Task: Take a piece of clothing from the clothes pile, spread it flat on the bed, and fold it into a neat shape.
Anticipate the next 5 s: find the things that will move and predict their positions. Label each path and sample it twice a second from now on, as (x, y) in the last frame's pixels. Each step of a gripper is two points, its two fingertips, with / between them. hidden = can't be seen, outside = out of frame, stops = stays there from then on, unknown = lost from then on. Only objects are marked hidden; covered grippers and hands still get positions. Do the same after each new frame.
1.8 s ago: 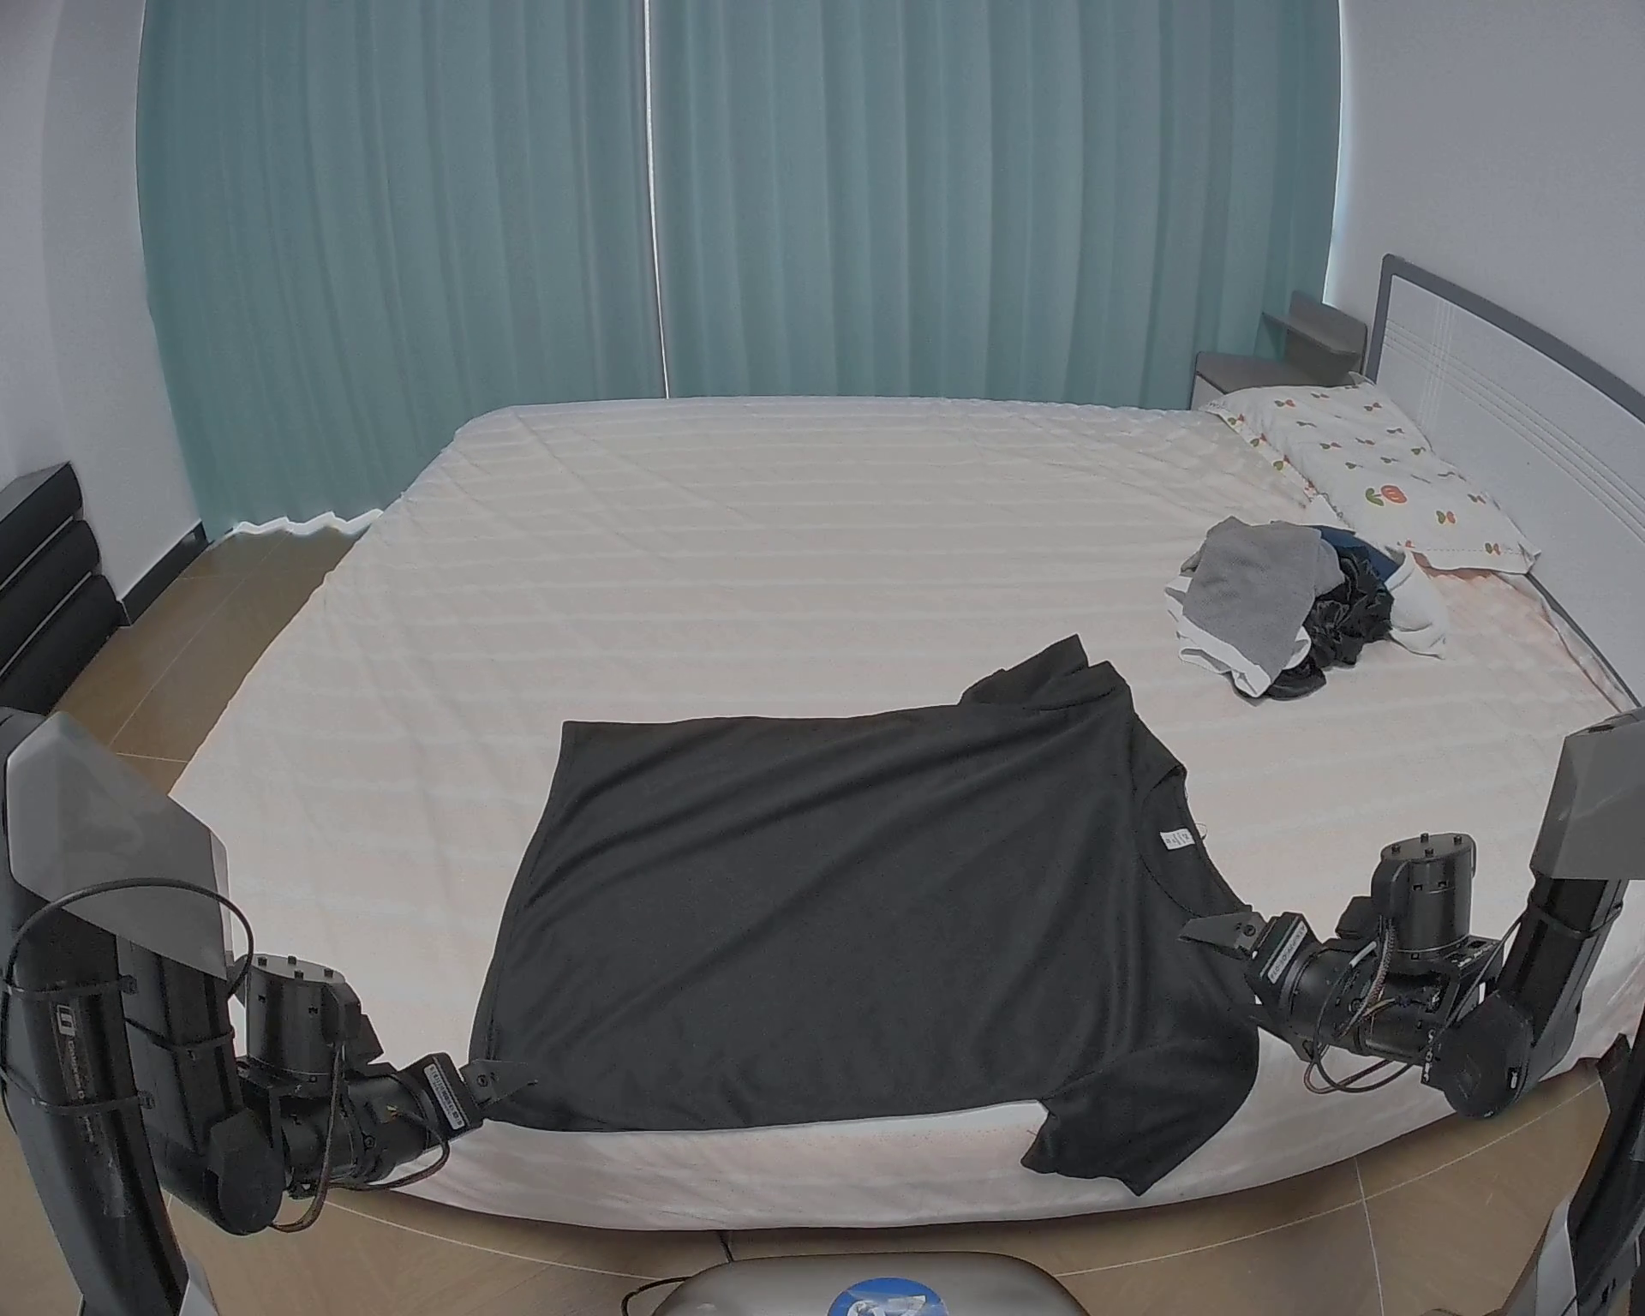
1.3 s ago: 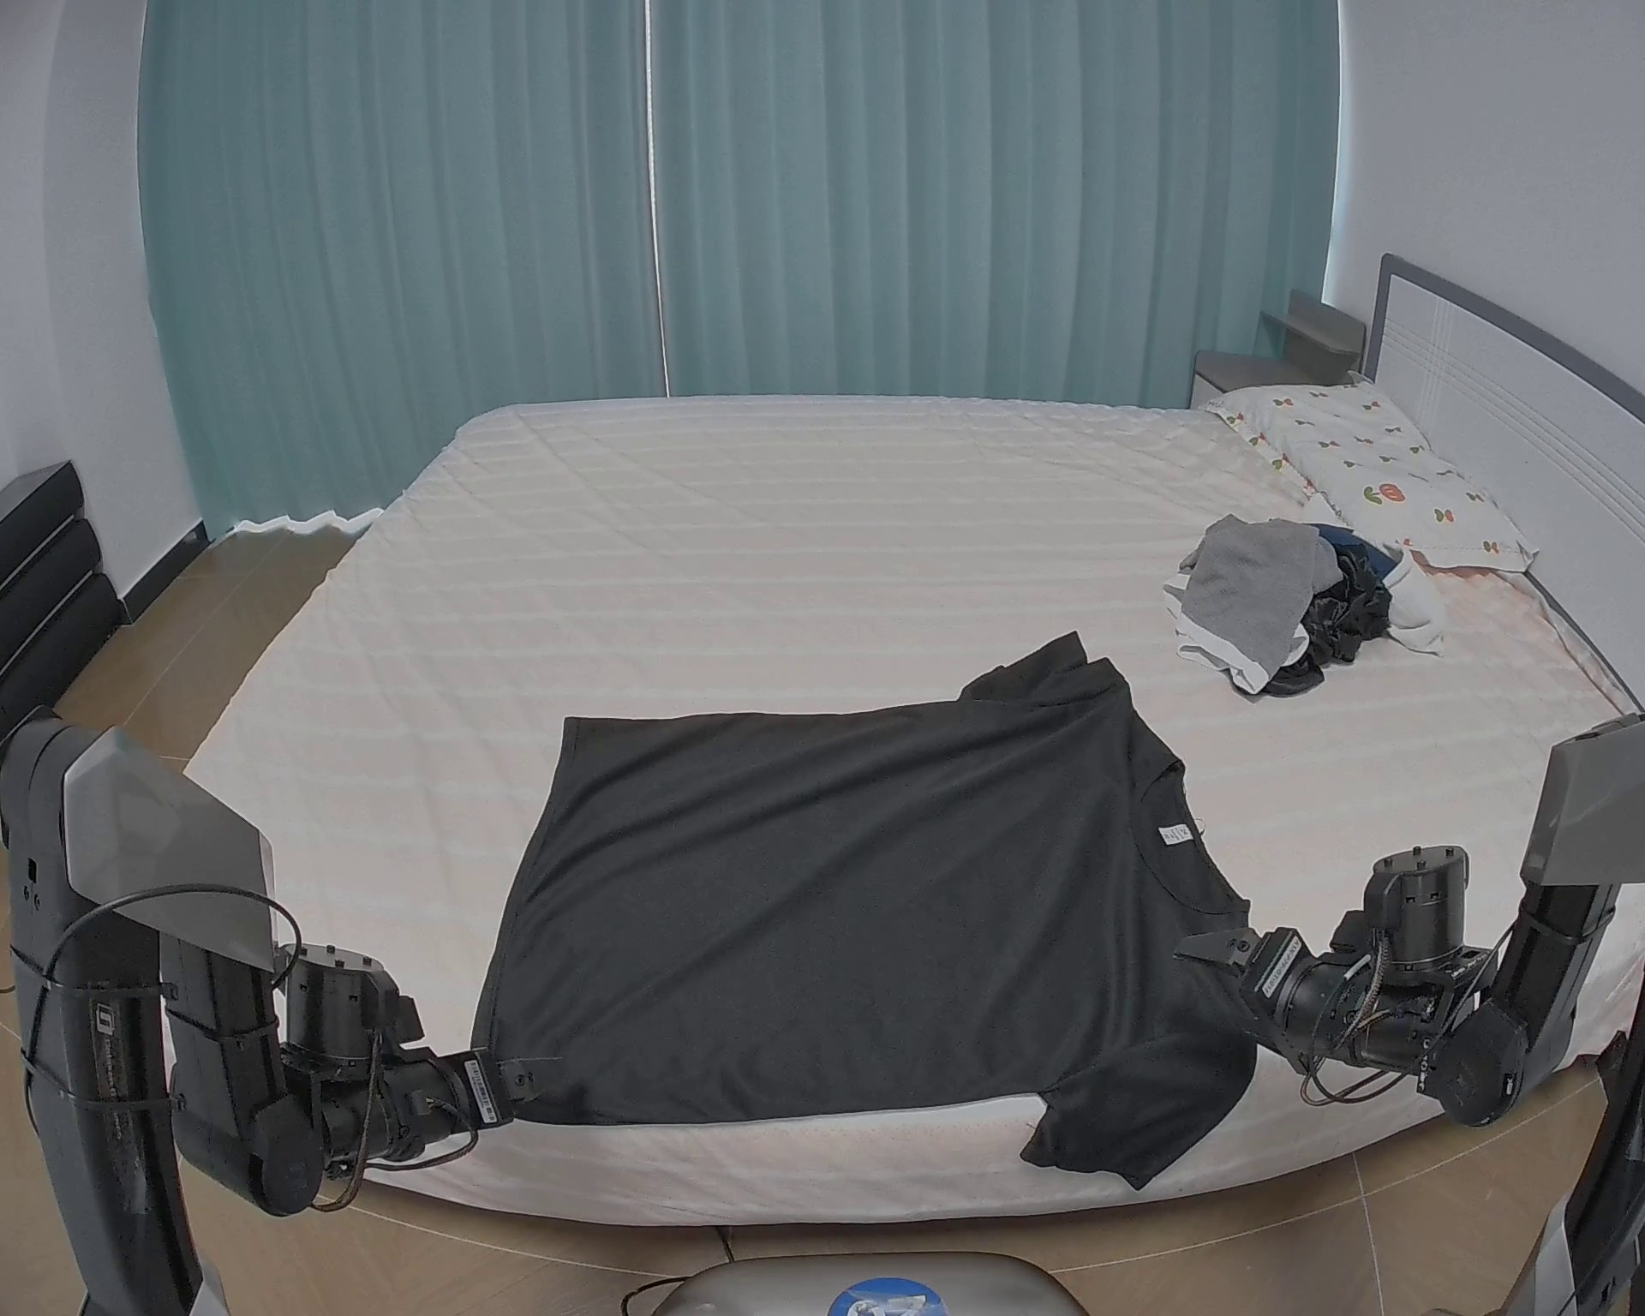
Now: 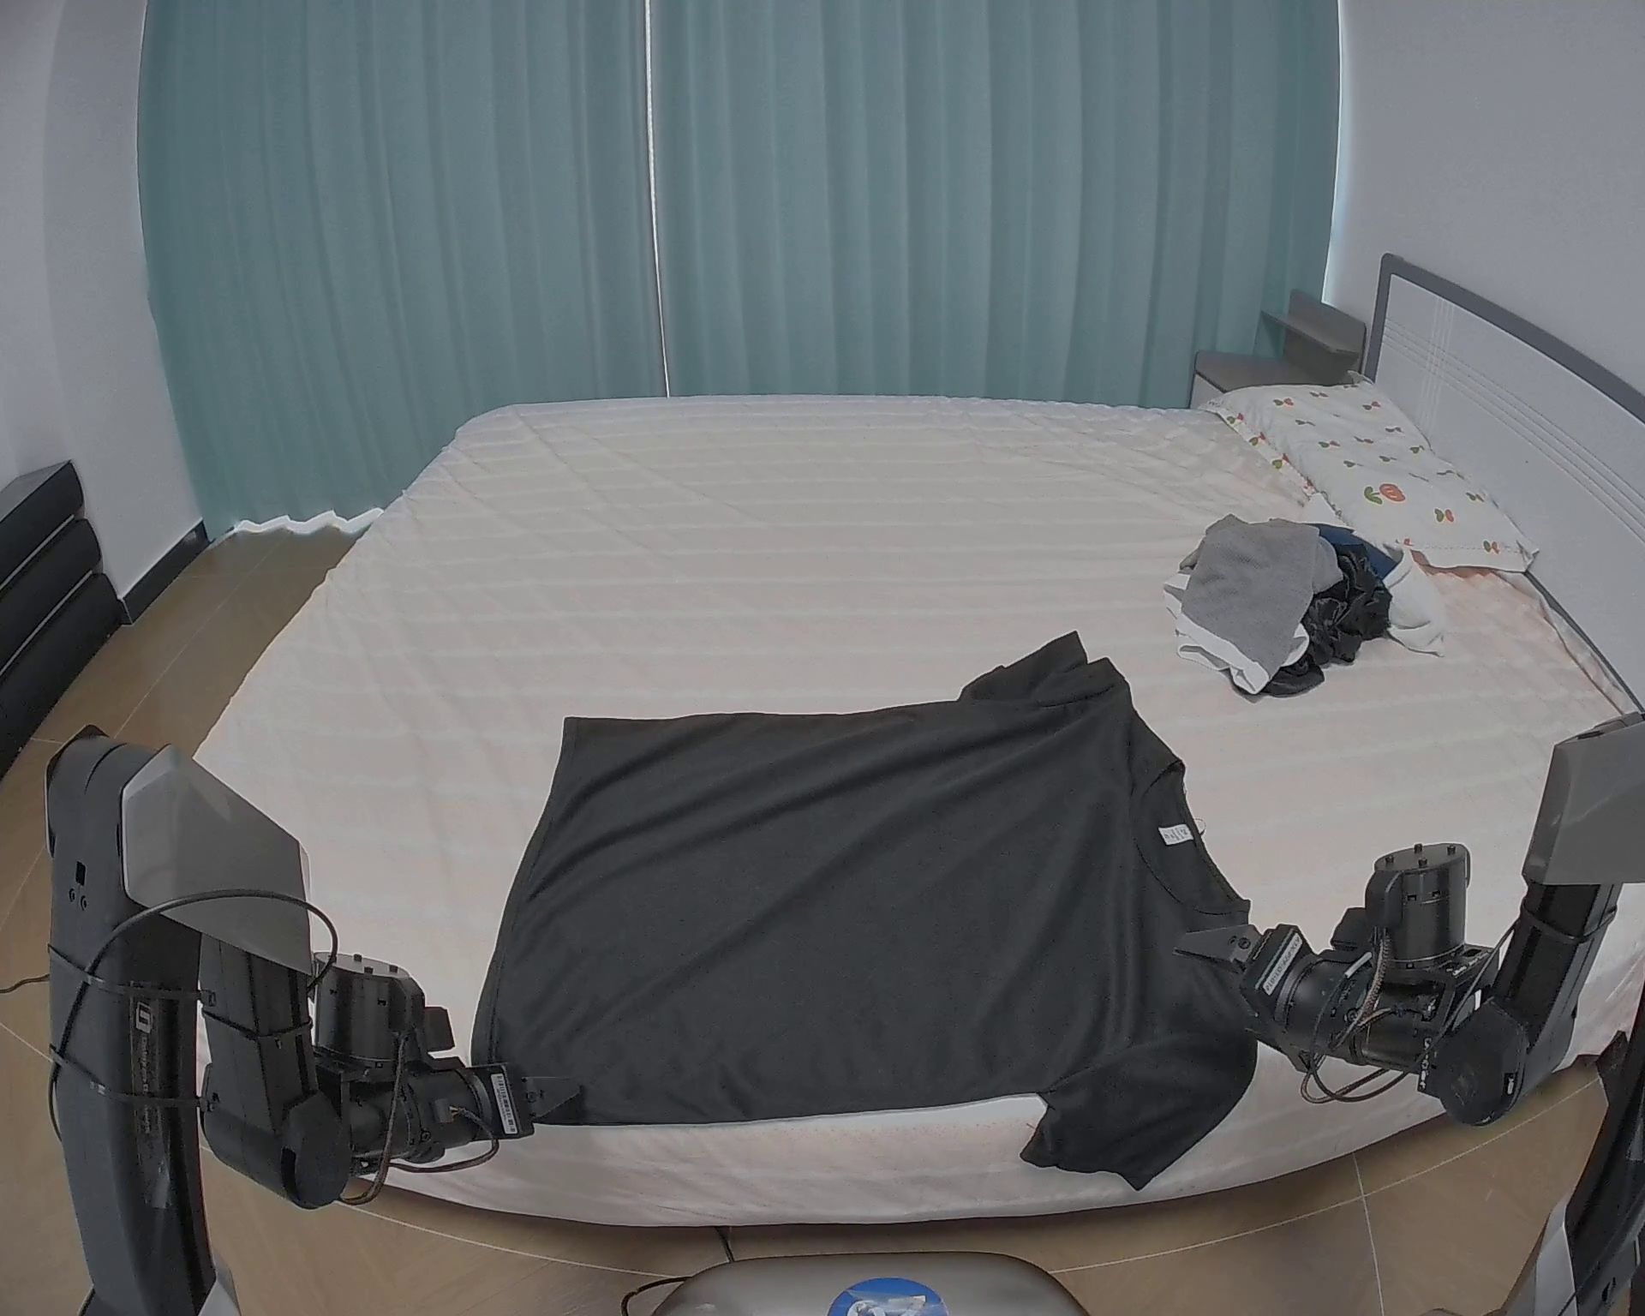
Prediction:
robot's left gripper: (501, 1089)/(576, 1082) (512, 1099)/(519, 1098) (503, 1066)/(509, 1064) (502, 1059)/(508, 1056) (502, 1054)/(507, 1051) (495, 1043)/(501, 1040) stops
robot's right gripper: (1186, 937)/(1242, 1011) (1191, 957)/(1250, 1028) (1209, 989)/(1274, 1047) (1204, 978)/(1256, 1025) (1230, 938)/(1233, 941) (1192, 874)/(1242, 925) (1209, 930)/(1270, 978) (1164, 993)/(1230, 1029) (1152, 1000)/(1217, 1035) (1191, 1025)/(1194, 1027) (1247, 1039)/(1251, 1039)

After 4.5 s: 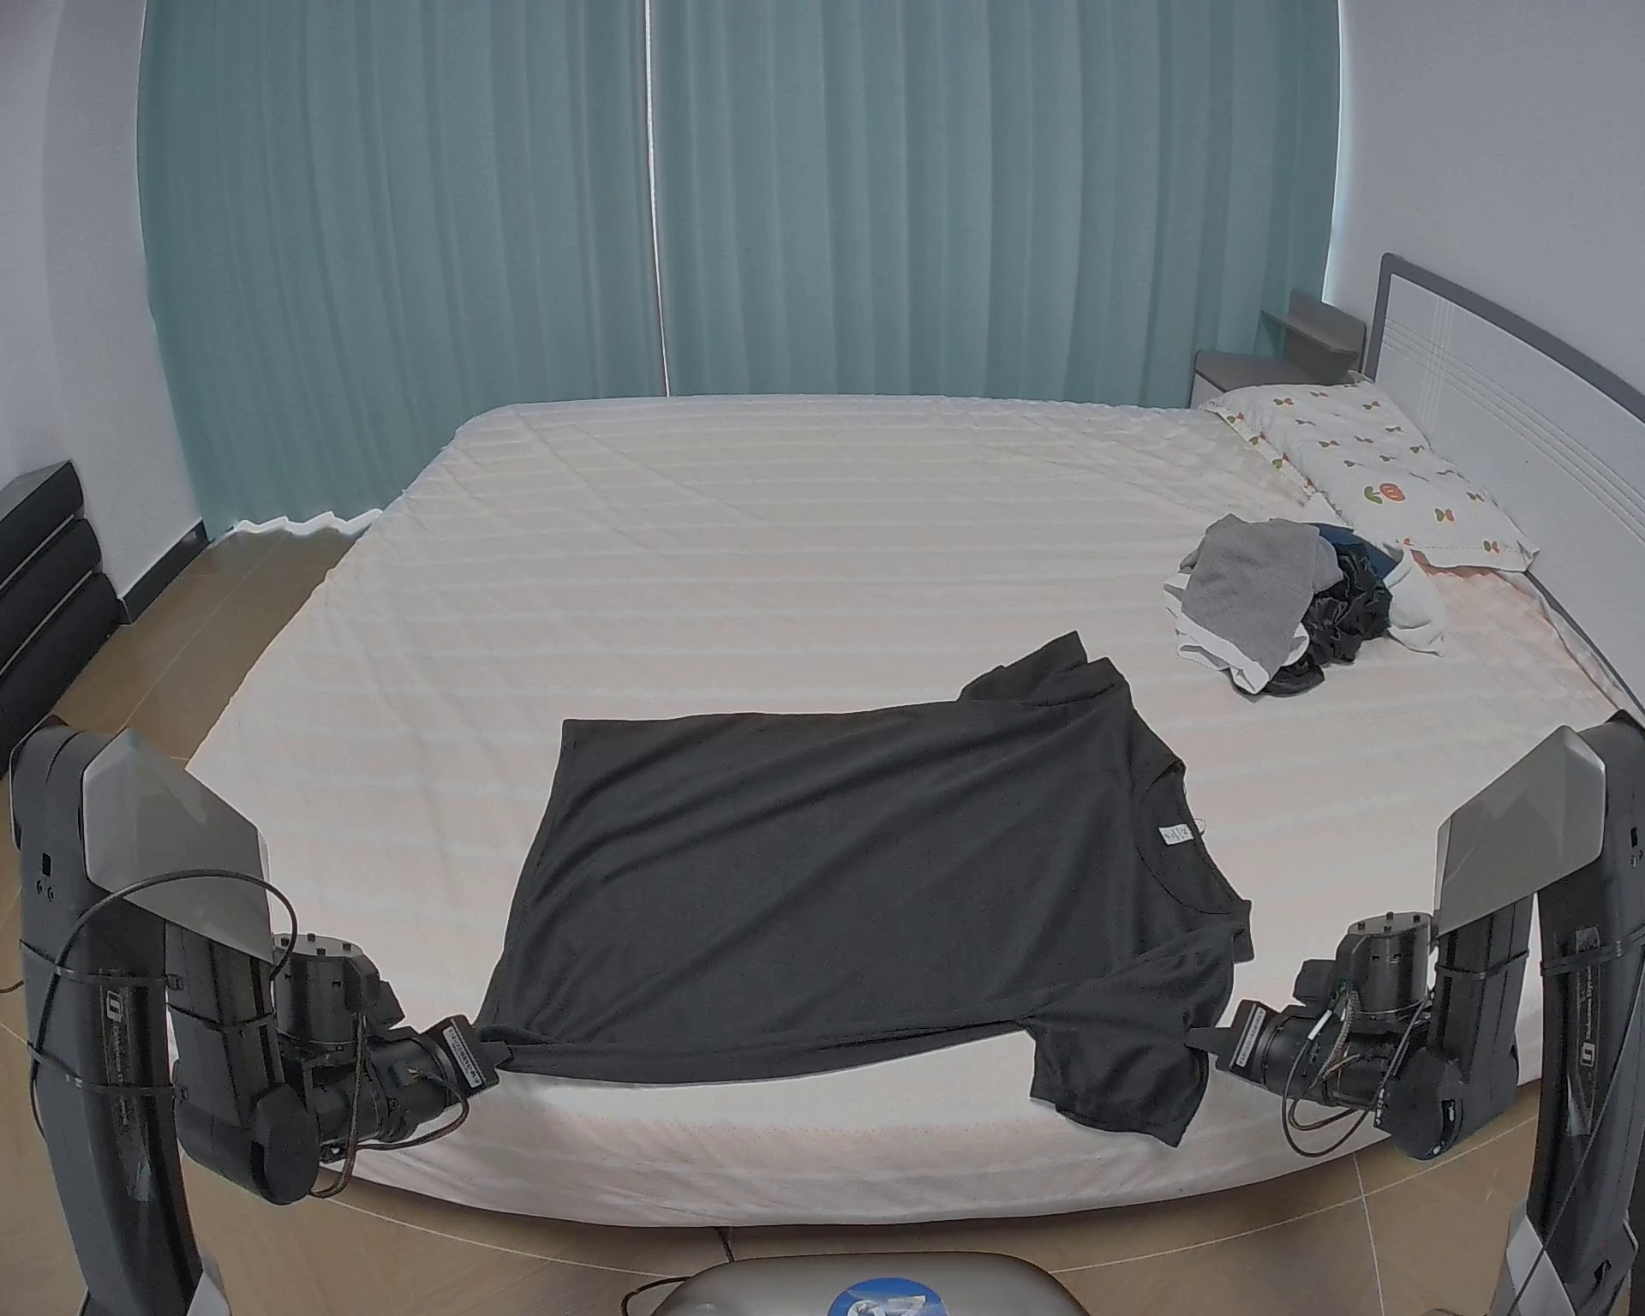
black t-shirt: (879, 884) (882, 893) (884, 902) (882, 931) (880, 960) (879, 974) (879, 930) (879, 918) stops
robot's left gripper: (498, 1051)/(504, 1048) (485, 1048)/(491, 1046) (462, 1082)/(469, 1082) (464, 1115)/(471, 1115) (451, 1188)/(459, 1189) (442, 1191)/(451, 1192) (452, 1078)/(459, 1077) (442, 1032)/(449, 1028) (451, 1008)/(458, 1004) (470, 995)/(476, 990) (490, 986)/(495, 980)
robot's right gripper: (1194, 1027)/(1198, 1029) (1248, 1040)/(1252, 1040) (1269, 1062)/(1273, 1062) (1299, 1109)/(1304, 1108) (1307, 1118)/(1312, 1118) (1316, 1118)/(1321, 1117) (1313, 1024)/(1317, 1024) (1296, 983)/(1301, 984) (1282, 954)/(1286, 955) (1258, 935)/(1261, 936) (1235, 932)/(1239, 934)

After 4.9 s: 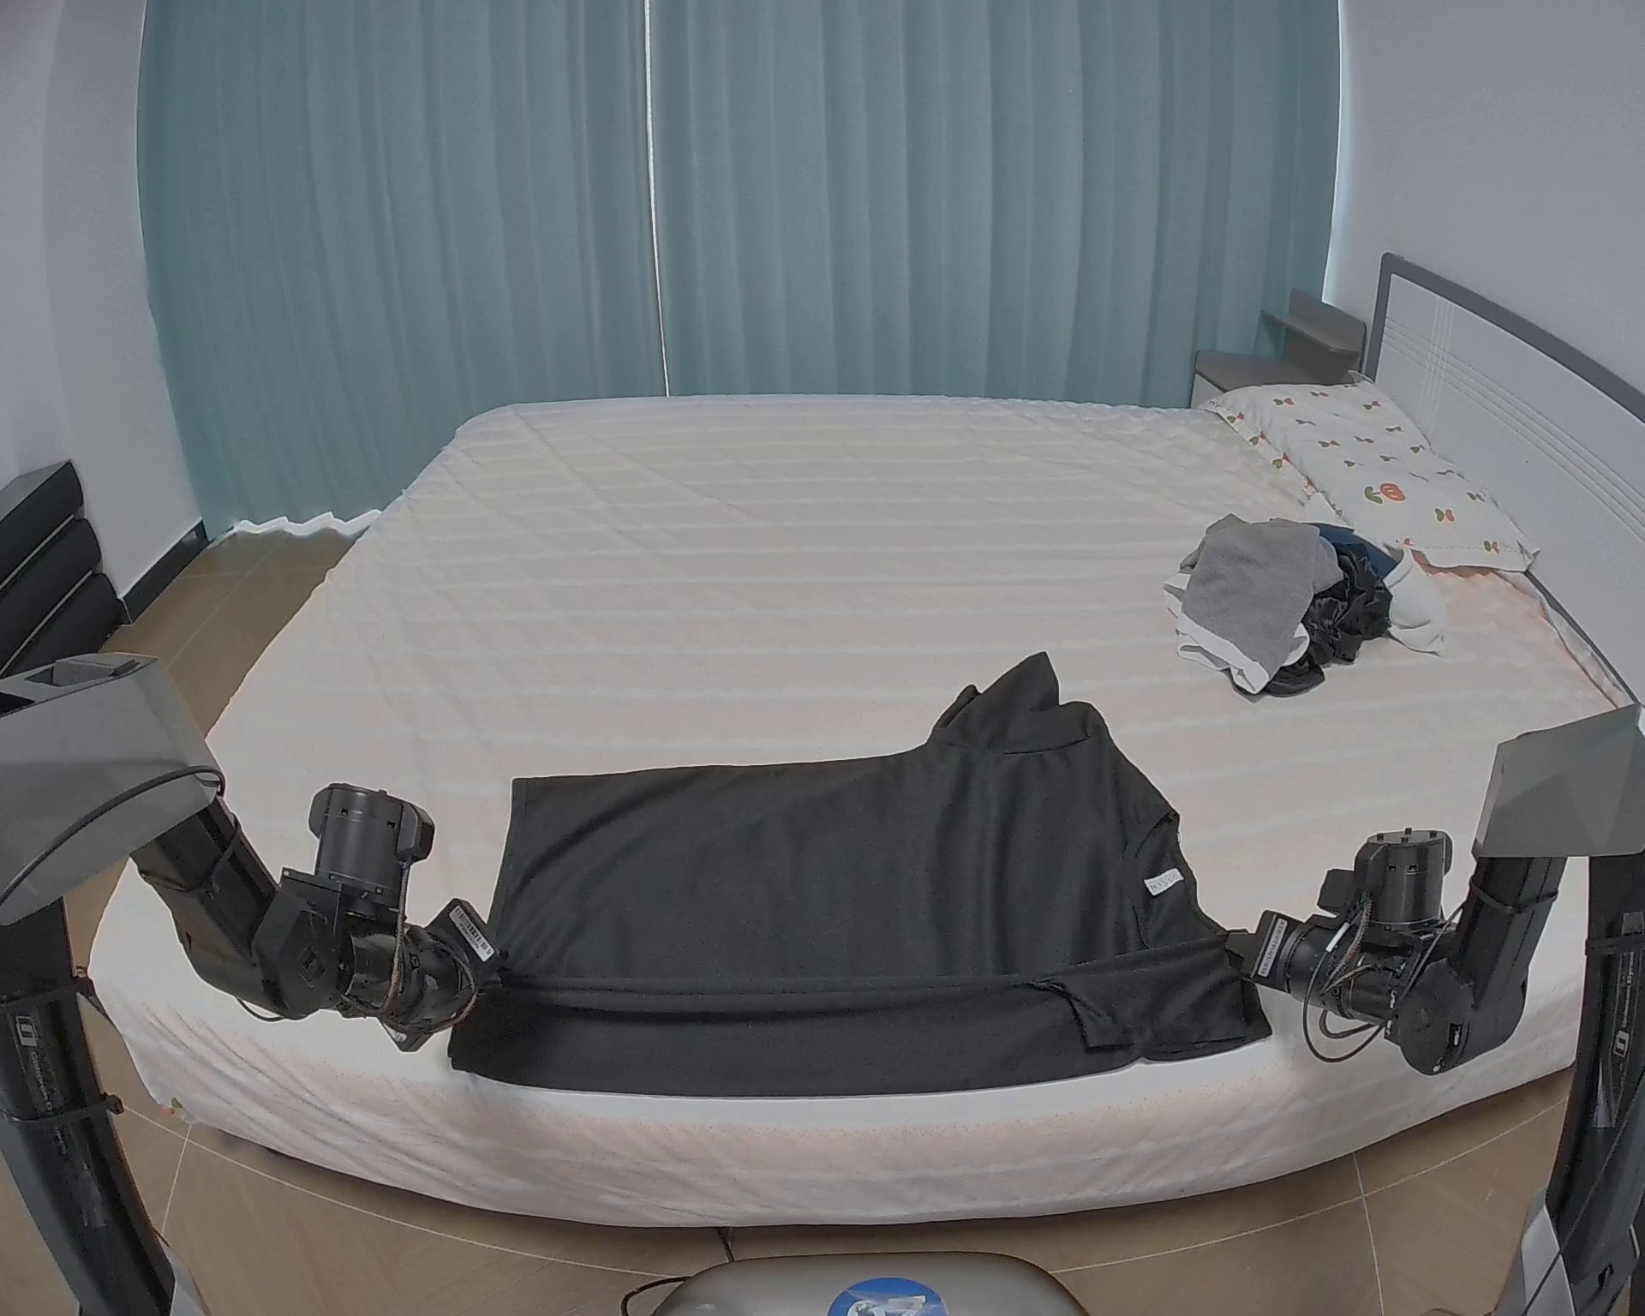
black t-shirt: (871, 913) (871, 913) (871, 913) (871, 913) (871, 913) (871, 913) (871, 913) (871, 915) (871, 918) (871, 948) (871, 964)
robot's left gripper: (486, 983)/(492, 977) (496, 992)/(501, 987) (498, 986)/(503, 980) (498, 988)/(504, 982) (499, 991)/(505, 985) (496, 998)/(510, 985) (466, 1025)/(544, 952) (441, 1001)/(511, 919) (425, 987)/(486, 896) stops
robot's right gripper: (1238, 931)/(1242, 933) (1225, 942)/(1228, 944) (1211, 932)/(1215, 934) (1202, 941)/(1205, 943) (1183, 940)/(1186, 942) (1177, 948)/(1182, 952) (1148, 922)/(1212, 963) (1228, 863)/(1277, 924) (1185, 907)/(1238, 967) (1129, 959)/(1195, 1013) (1128, 1014)/(1192, 1078)

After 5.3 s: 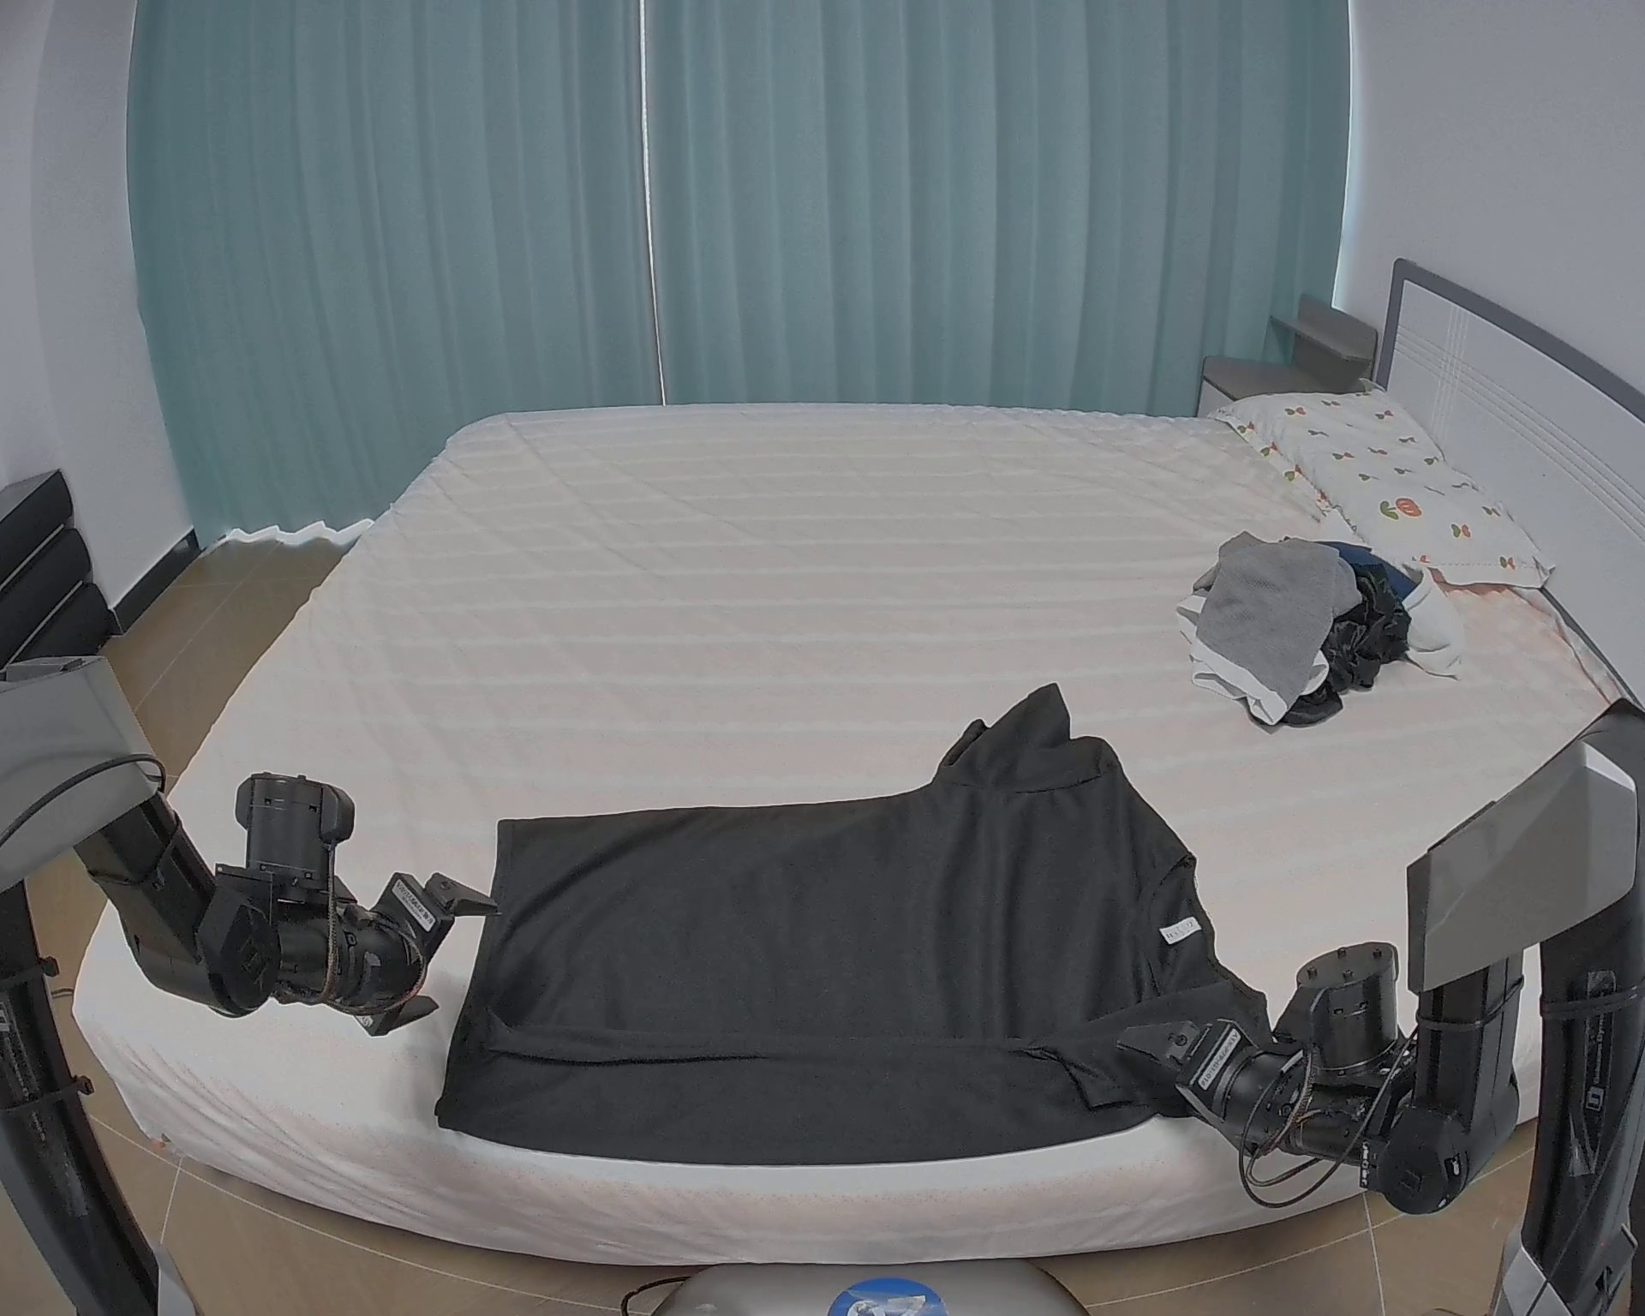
black t-shirt: (871, 964) (871, 964) (871, 964) (871, 964) (871, 964) (871, 973) (871, 992) (871, 1000) (871, 1000) (871, 1006) (871, 1015)
robot's left gripper: (434, 999)/(491, 907) (435, 1000)/(492, 909) (435, 1000)/(493, 909) (437, 1002)/(495, 912) (438, 1001)/(496, 911) (444, 994)/(504, 904) (435, 1032)/(512, 961) (461, 1063)/(548, 1005) (482, 1045)/(487, 1042) (468, 1037)/(473, 1034) (429, 1049)/(511, 985)
robot's right gripper: (1130, 1029)/(1192, 1094) (1133, 1019)/(1193, 1083) (1165, 1049)/(1169, 1053) (1174, 1040)/(1179, 1046) (1162, 1015)/(1234, 1073) (1208, 899)/(1276, 957) (1217, 892)/(1277, 958) (1215, 903)/(1276, 968) stops

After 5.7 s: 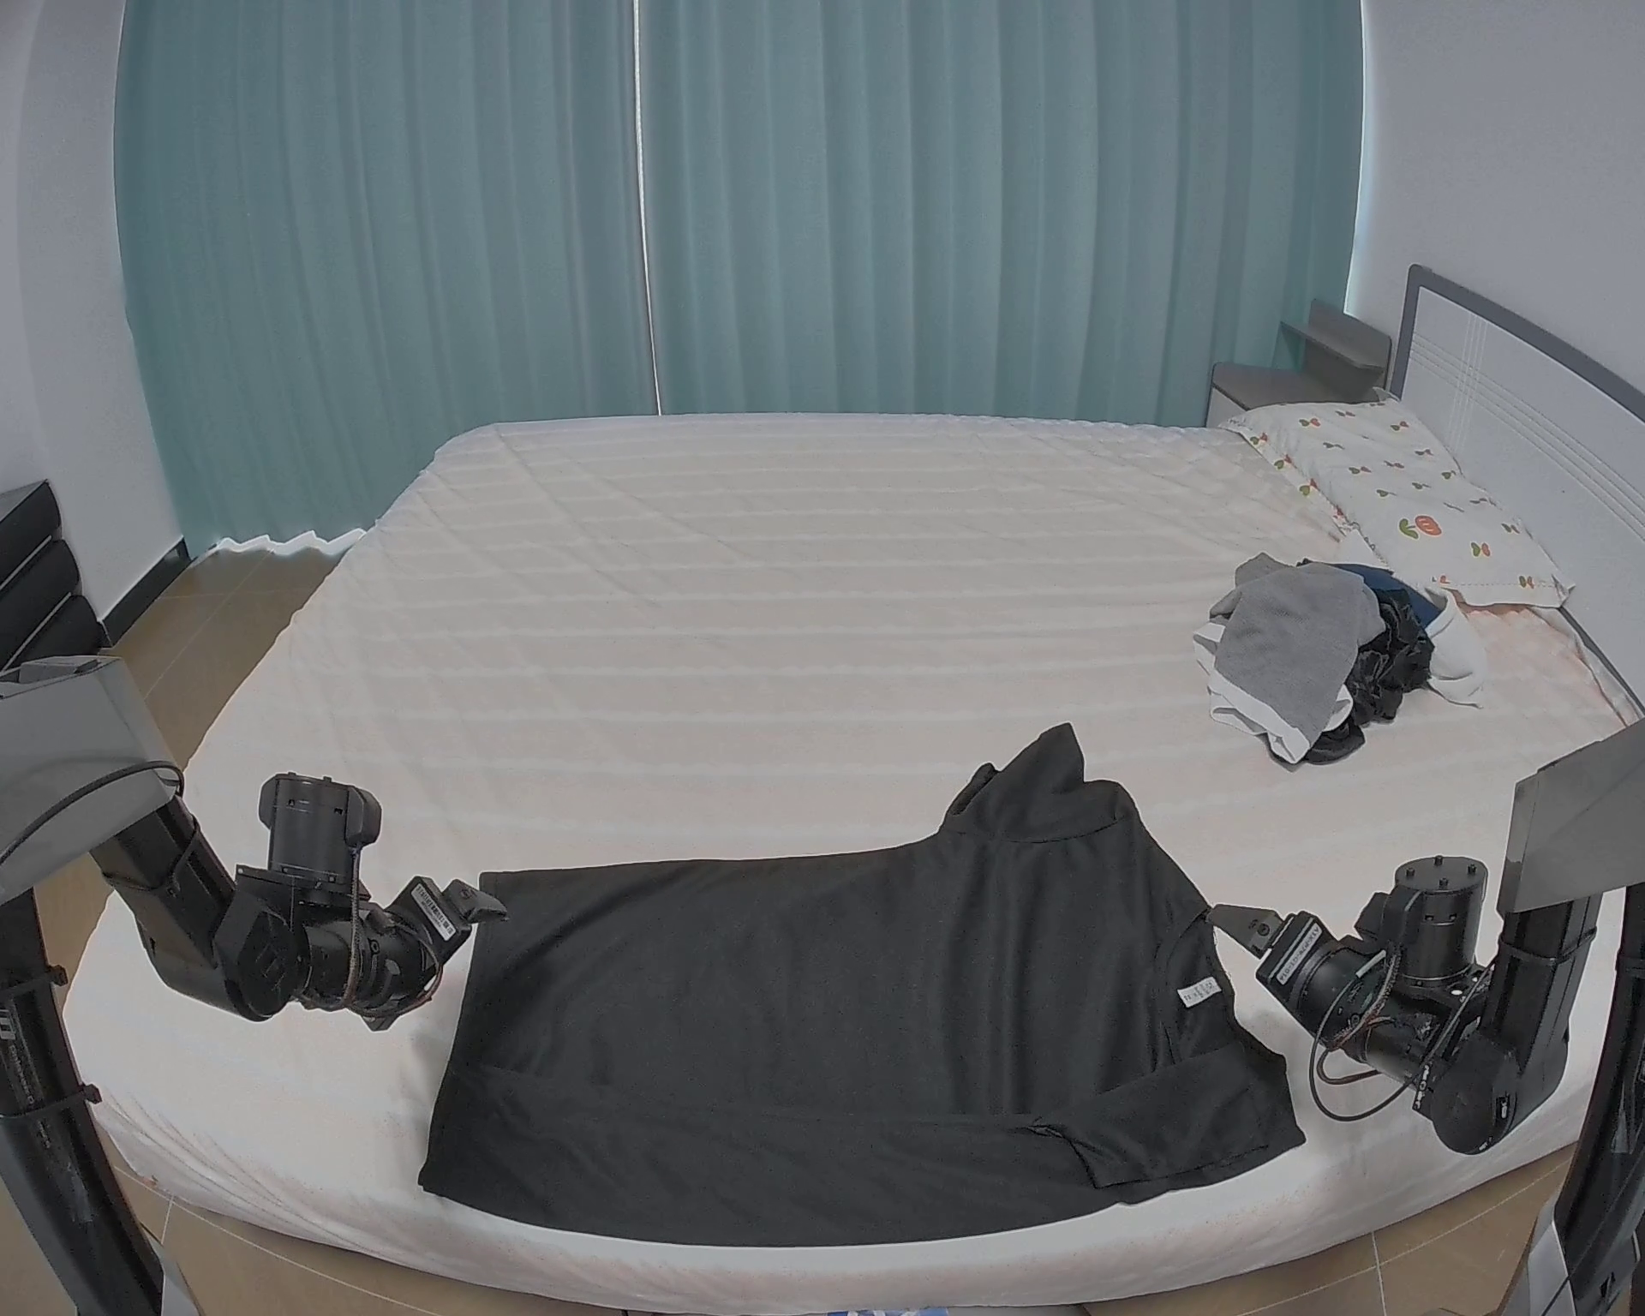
robot's left gripper: (427, 991)/(499, 912) (442, 890)/(514, 812) (468, 860)/(540, 796) (482, 891)/(549, 838) (505, 858)/(510, 855) (498, 864)/(503, 860) (496, 885)/(500, 881) (495, 887)/(499, 883) (494, 886)/(499, 882) (477, 868)/(482, 863) (449, 842)/(454, 838)
robot's right gripper: (1220, 906)/(1281, 971) (1217, 910)/(1278, 975) (1208, 919)/(1271, 982) (1206, 921)/(1269, 983) (1200, 905)/(1265, 964) (1148, 810)/(1224, 862) (1104, 765)/(1185, 795) (1090, 761)/(1163, 801) (1123, 781)/(1132, 787) (1145, 755)/(1149, 758) (1166, 747)/(1170, 750)

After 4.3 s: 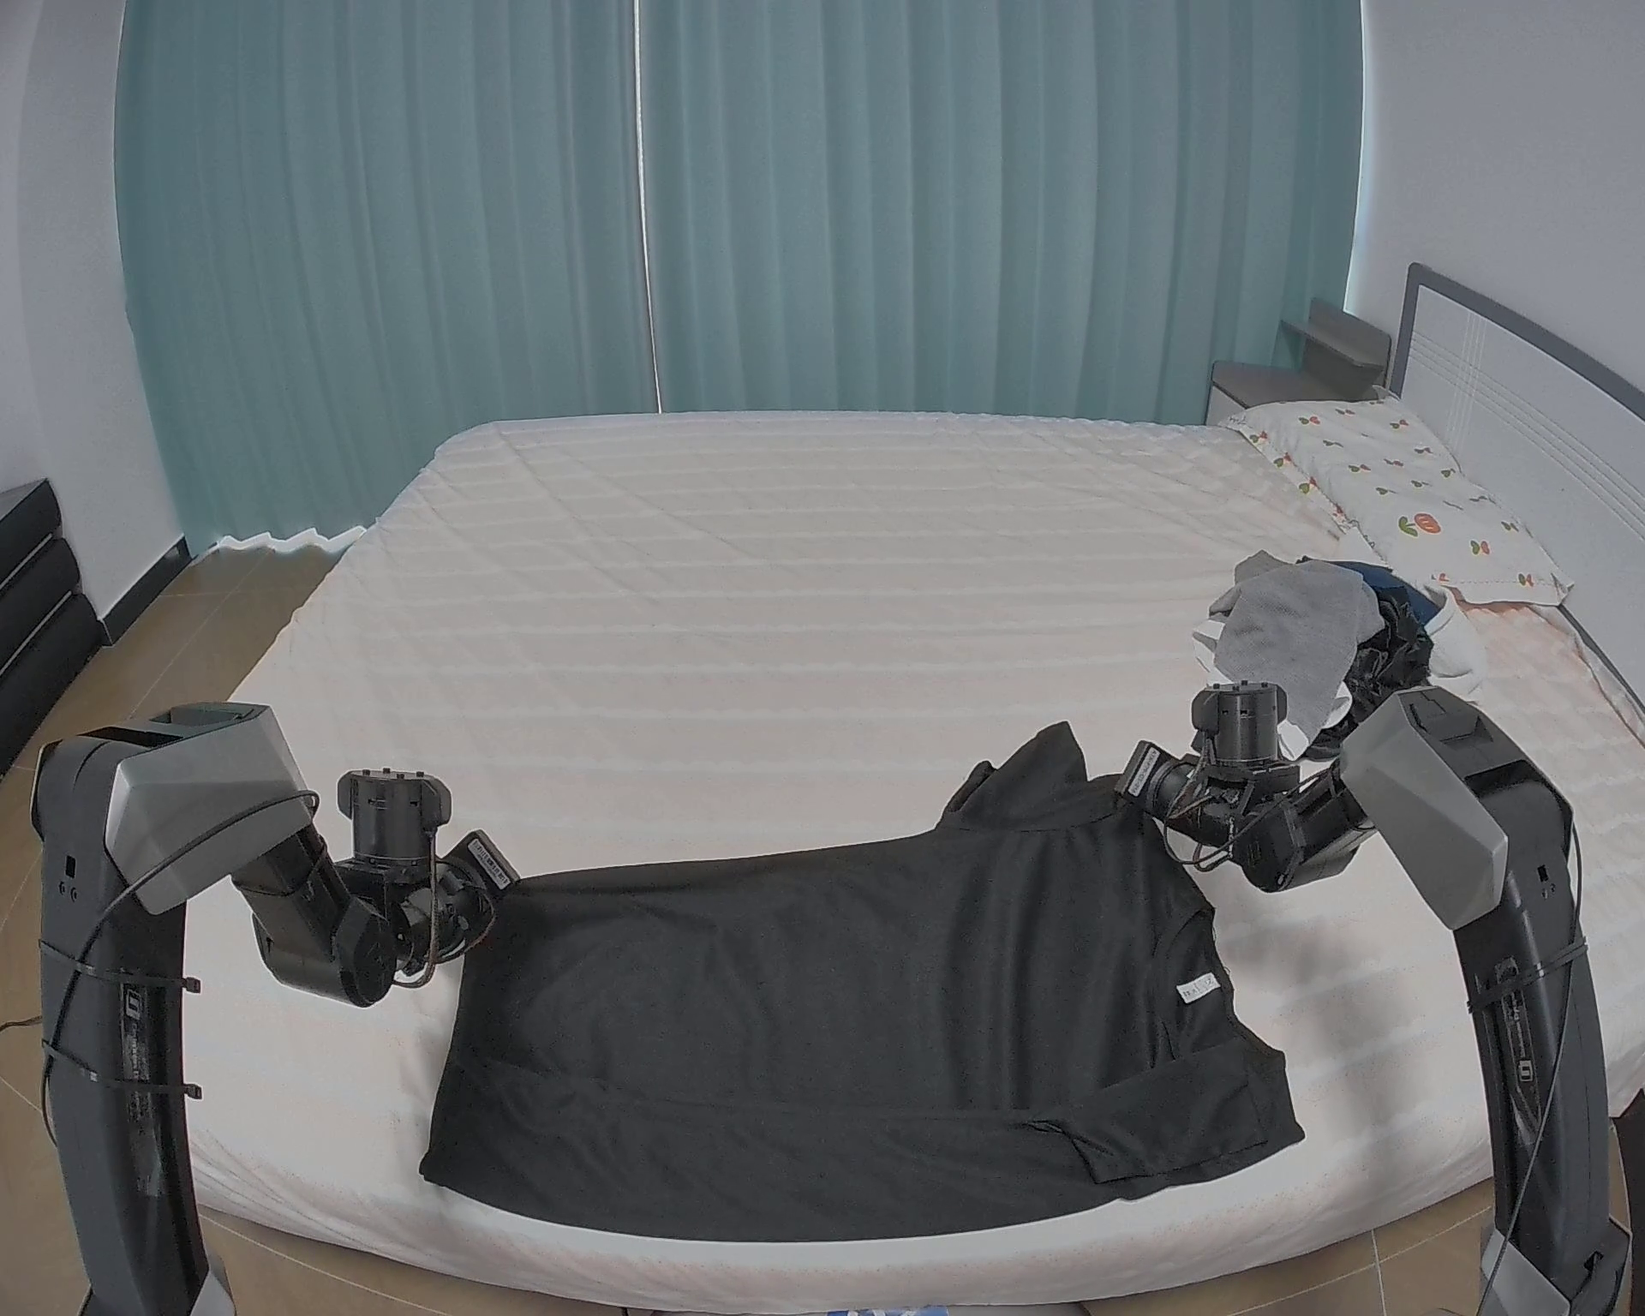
black t-shirt: (871, 1026) (864, 1010) (861, 1014) (861, 1007) (861, 1007) (857, 1020) (858, 1052) (860, 1073) (861, 1085) stops
robot's left gripper: (487, 878)/(492, 874) (459, 849)/(464, 845) (451, 845)/(455, 841) (448, 830)/(453, 826) (449, 830)/(454, 826) (449, 836)/(454, 833) (440, 874)/(445, 871) (443, 977)/(449, 976) (463, 1056)/(469, 1055) (458, 1042)/(464, 1040) (456, 1043)/(462, 1041)
robot's right gripper: (1133, 769)/(1137, 772) (1156, 745)/(1160, 748) (1172, 765)/(1176, 768) (1192, 757)/(1196, 760) (1214, 746)/(1217, 749) (1219, 784)/(1223, 787) (1230, 844)/(1233, 846) (1227, 968)/(1231, 970) (1231, 1022)/(1235, 1023) (1252, 1015)/(1256, 1016) (1256, 1036)/(1260, 1037)

